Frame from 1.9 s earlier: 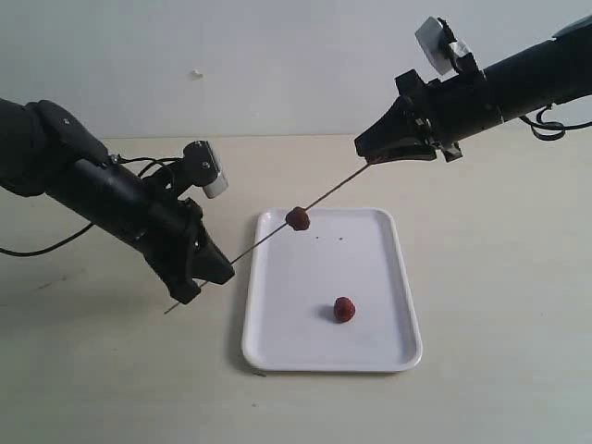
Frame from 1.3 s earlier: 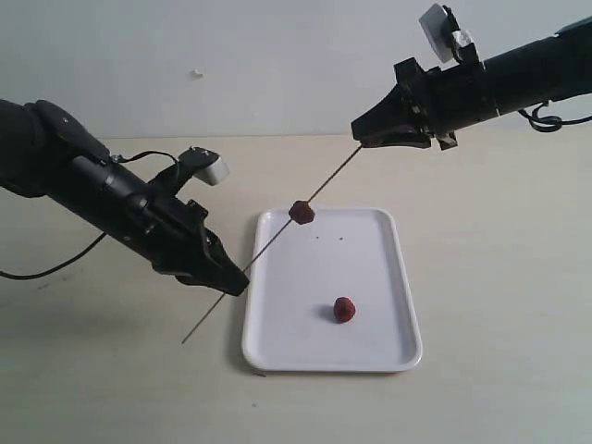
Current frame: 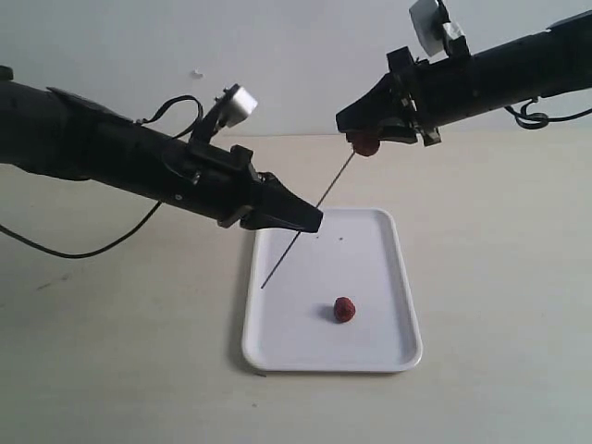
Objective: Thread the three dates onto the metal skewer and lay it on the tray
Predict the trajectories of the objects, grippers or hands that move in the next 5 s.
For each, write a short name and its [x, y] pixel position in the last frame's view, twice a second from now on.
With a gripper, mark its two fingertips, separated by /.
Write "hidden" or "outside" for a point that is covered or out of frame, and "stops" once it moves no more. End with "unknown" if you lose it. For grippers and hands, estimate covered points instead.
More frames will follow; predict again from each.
thin metal skewer: [326, 197] [298, 190] [230, 154] [212, 148] [211, 149] [207, 153] [204, 162] [203, 169] stops
dark red date: [365, 143] [333, 149] [251, 126] [234, 122] [234, 122] [230, 126] [229, 134] [228, 142] stops
dark red date: [358, 133] [347, 129] [264, 106] [247, 101] [247, 101] [245, 105] [243, 114] [243, 121] stops
robot's left gripper: [316, 222]/[317, 223] [280, 223]/[281, 223] [211, 199]/[212, 199] [189, 193]/[190, 194] [188, 198]/[189, 198] [184, 196]/[185, 196] [181, 209]/[181, 209] stops
robot's right gripper: [338, 124]/[347, 135] [336, 91]/[356, 116] [358, 141]/[391, 125] [339, 277]/[373, 244] [330, 328]/[363, 292] [321, 292]/[364, 266] [315, 290]/[371, 299] [311, 319]/[366, 337] [302, 292]/[354, 310] [321, 297]/[374, 313] [325, 306]/[372, 319]

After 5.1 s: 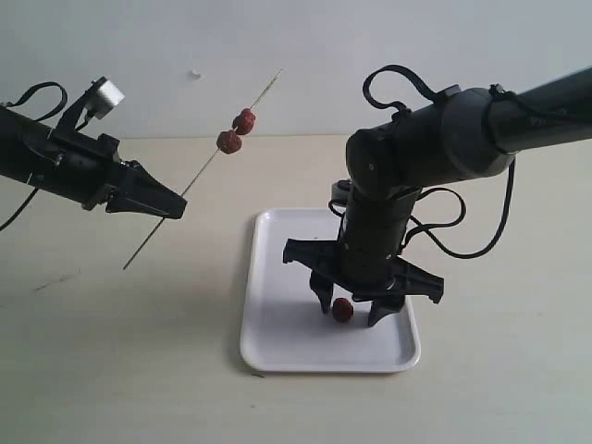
thin metal skewer: [203, 169] [203, 169] [203, 170] [239, 197] [284, 230] [330, 242] [356, 248] [354, 246] [358, 247] [358, 244] [358, 240]
dark red date: [228, 142] [228, 142] [230, 142] [266, 169] [311, 203] [356, 213] [382, 219] [377, 215] [382, 216] [382, 215] [381, 211]
dark red date: [243, 121] [243, 121] [245, 123] [281, 151] [326, 186] [372, 195] [398, 199] [392, 196] [397, 197] [397, 195] [395, 192]
dark red date: [342, 310] [350, 313] [366, 289] [401, 229] [441, 160] [437, 149] [433, 147] [431, 144] [429, 142] stops
robot's left gripper: [180, 212]/[181, 212] [180, 212]/[181, 212] [180, 213]/[181, 213] [191, 230]/[192, 230] [262, 267]/[264, 267] [316, 295]/[317, 295] [330, 286]/[331, 286] [329, 282]/[330, 282] [336, 288]/[338, 288] [334, 283]/[335, 283] [333, 280]/[334, 280]
robot's right gripper: [327, 306]/[372, 319] [336, 310]/[365, 318] [350, 297]/[373, 301] [408, 200]/[430, 205] [432, 155]/[453, 161] [428, 140]/[449, 147] [424, 142]/[445, 150] [423, 139]/[444, 148] [422, 137]/[442, 146] [421, 136]/[442, 145] [417, 137]/[437, 145]

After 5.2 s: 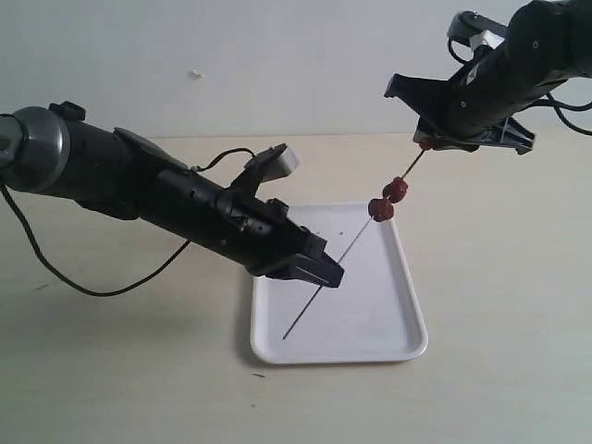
thin metal skewer: [358, 239] [363, 230] [367, 219] [371, 211] [375, 205] [364, 217] [339, 224] [320, 245] [312, 257] [318, 265] [322, 268]
dark red date: [380, 209] [386, 199] [388, 186] [391, 178] [395, 172] [384, 184] [353, 191] [330, 212] [320, 226] [328, 236] [332, 241]
dark red date: [395, 191] [400, 180] [400, 167] [403, 158] [407, 151] [396, 163] [363, 170] [335, 195] [324, 211] [331, 222] [336, 228]
dark red date: [426, 142] [425, 143] [411, 139] [412, 132] [417, 126] [408, 138] [370, 148] [339, 176] [327, 194] [333, 208] [338, 216]
robot's left gripper: [335, 277]/[336, 277] [342, 266]/[343, 266] [355, 257]/[356, 257] [362, 244]/[364, 244] [358, 243]/[360, 243] [352, 261]/[353, 261] [332, 261]/[333, 260] [320, 273]/[321, 272] [310, 281]/[312, 280] [312, 288]/[314, 287] [296, 300]/[329, 281]
robot's right gripper: [416, 137]/[436, 145] [415, 138]/[435, 146] [397, 135]/[415, 146] [391, 142]/[410, 152] [382, 126]/[421, 146] [400, 94]/[456, 113] [462, 74]/[484, 73] [509, 17]/[510, 17] [501, 5]/[502, 5] stops

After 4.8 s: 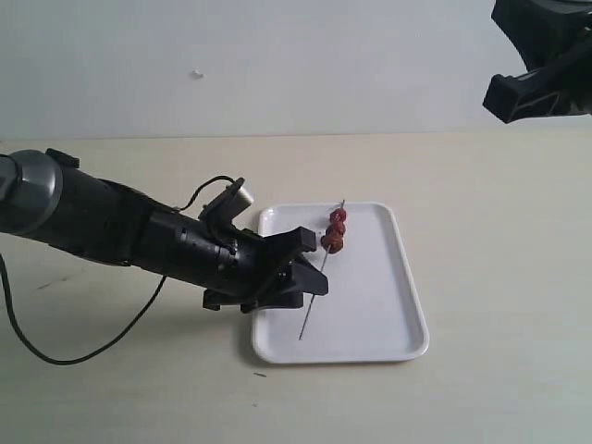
thin metal skewer: [322, 269] [328, 280] [337, 299] stops
dark red date: [332, 242] [340, 249] [353, 262] stops
dark red date: [336, 229] [344, 234] [354, 244] stops
dark red date: [338, 216] [348, 220] [361, 227] stops
robot's left gripper: [301, 298]/[326, 283] [294, 297]/[327, 279] [265, 190]/[266, 190] [98, 123]/[98, 124] outside outside outside outside stops
robot's right gripper: [502, 1]/[502, 1] [501, 1]/[502, 1] outside outside [502, 26]/[503, 26] [502, 27]/[503, 27] [502, 28]/[503, 28] [504, 26]/[505, 26] [505, 27]/[505, 27] outside outside

